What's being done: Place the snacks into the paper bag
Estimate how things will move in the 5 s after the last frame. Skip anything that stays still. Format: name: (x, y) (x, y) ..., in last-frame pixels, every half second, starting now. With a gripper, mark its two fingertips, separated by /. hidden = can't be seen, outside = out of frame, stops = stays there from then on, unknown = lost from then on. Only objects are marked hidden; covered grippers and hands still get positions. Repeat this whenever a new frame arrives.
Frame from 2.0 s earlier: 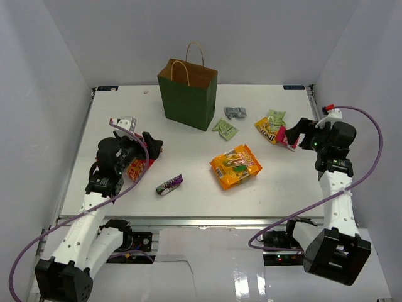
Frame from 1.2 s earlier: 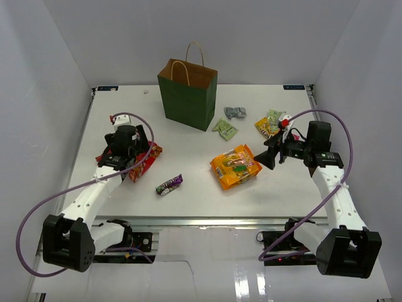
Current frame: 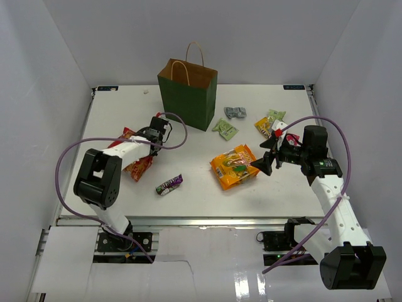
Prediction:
red chip bag: (131, 154) (142, 155) (154, 152) (167, 133) (170, 113) (165, 50) (163, 18) (178, 37) (189, 44) (196, 62) (186, 64)
robot's left gripper: (143, 149)/(147, 150) (150, 141)/(152, 141) (157, 136)/(158, 135) (161, 121)/(162, 120) (161, 89)/(161, 88) (153, 24)/(152, 23) outside (170, 11)/(170, 9) (183, 24)/(183, 22) (188, 43)/(188, 39) (177, 37)/(176, 28)

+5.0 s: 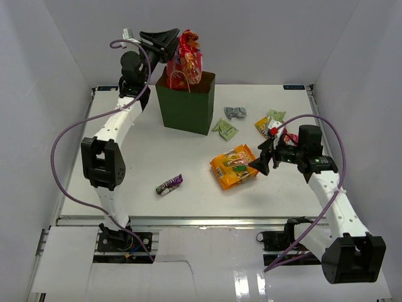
red chip bag: (186, 63) (184, 71) (180, 85) (173, 99) stops
green paper bag: (185, 99) (182, 99) (180, 99) (175, 99) stops
orange snack bag: (236, 167) (236, 167) (236, 167) (236, 167) (236, 167) (236, 167) (239, 162) (236, 163) (227, 156) (206, 97) (193, 57)
robot's left gripper: (178, 37)/(177, 28) (172, 51)/(172, 41) (163, 48)/(164, 36) (159, 48)/(164, 38) (121, 92)/(143, 93) (140, 149)/(159, 154) (138, 147)/(157, 152) stops
robot's right gripper: (248, 163)/(257, 148) (248, 163)/(257, 148) (248, 164)/(257, 148) (248, 164)/(257, 148) (247, 183)/(248, 164) (238, 191)/(229, 172) (234, 175)/(232, 168) (231, 166)/(231, 165) (227, 151)/(227, 151) (208, 94)/(208, 94) (196, 44)/(196, 43)

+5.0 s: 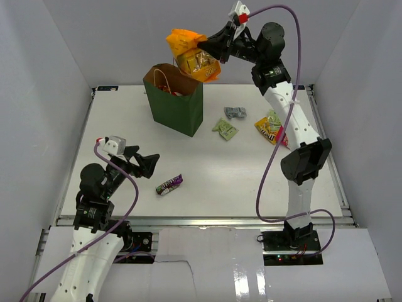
orange snack bag: (193, 56) (187, 69) (183, 83) (183, 87) stops
purple candy packet: (170, 185) (170, 185) (170, 185) (170, 185) (170, 185) (170, 185) (169, 185) (178, 164) (189, 103) (194, 66) (188, 86)
robot's left gripper: (139, 146)/(158, 154) (141, 146)/(159, 154) (148, 149)/(165, 158) (153, 153)/(170, 159) (171, 171)/(188, 180) (167, 178)/(182, 189) (172, 179)/(178, 183) (183, 165)/(187, 168) (191, 83)/(196, 83) (194, 60)/(199, 60) (183, 65)/(201, 65)
robot's right gripper: (197, 43)/(197, 43) (183, 59)/(183, 58) (178, 63)/(187, 51) (215, 107)/(220, 87) (237, 184)/(240, 164) (239, 181)/(243, 160) stops

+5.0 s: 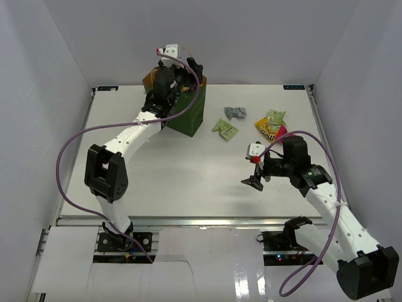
light green snack packet: (225, 129) (225, 129) (225, 129) (225, 129) (225, 128) (225, 127) (214, 96) (187, 76) (183, 84) (187, 87) (187, 87)
robot's left gripper: (182, 65)/(201, 65) (179, 88)/(197, 100) (161, 144)/(178, 157) (156, 142)/(174, 156) (156, 142)/(174, 156) (156, 143)/(174, 156) (152, 142)/(171, 155) stops
robot's right gripper: (241, 181)/(245, 159) (238, 165)/(251, 151) (218, 130)/(234, 121) (219, 138)/(231, 125) (223, 133)/(227, 128) (230, 136)/(231, 135) (220, 107)/(220, 106) (187, 78)/(188, 77) (186, 84)/(192, 77) (215, 88)/(228, 75) (253, 134)/(267, 123)

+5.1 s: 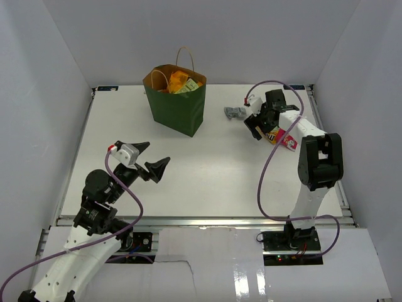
yellow candy packet: (268, 130) (268, 130) (269, 129) (237, 107) (173, 68) (172, 89) stops
robot's left gripper: (150, 142)/(169, 156) (151, 143)/(170, 157) (151, 143)/(170, 157) (150, 142)/(169, 156) (150, 143)/(169, 156) (151, 143)/(170, 156) (164, 146)/(180, 159) (223, 136)/(235, 147) (233, 125)/(241, 138) (230, 109)/(238, 122) (227, 109)/(233, 118)
robot's right gripper: (255, 136)/(267, 125) (262, 136)/(269, 128) (265, 132)/(266, 131) (235, 108)/(235, 107) (175, 75)/(176, 74) (177, 84)/(185, 72) (236, 109)/(248, 97) (268, 148)/(280, 134) (272, 152)/(283, 137) (274, 152)/(285, 138) (276, 152)/(287, 138)

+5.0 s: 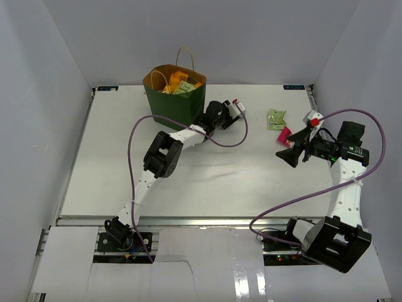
silver snack packet: hidden hidden (236, 120) (228, 104) (200, 77) (195, 79) (189, 82) (186, 84) stops
robot's left gripper: (227, 109)/(233, 118) (233, 116)/(234, 118) (230, 122)/(231, 125) (226, 109)/(228, 111) (189, 81)/(192, 83) (185, 83)/(189, 84) (182, 80)/(196, 83) (174, 128)/(187, 140) (161, 143)/(177, 160) stops
robot's right gripper: (276, 152)/(287, 138) (276, 155)/(286, 140) (276, 156)/(286, 142) (276, 156)/(286, 142) (276, 156)/(285, 143) (276, 156)/(285, 143) (277, 156)/(286, 143) (281, 150)/(297, 141) (288, 144)/(301, 132) (285, 143)/(296, 131) (286, 142)/(288, 139)

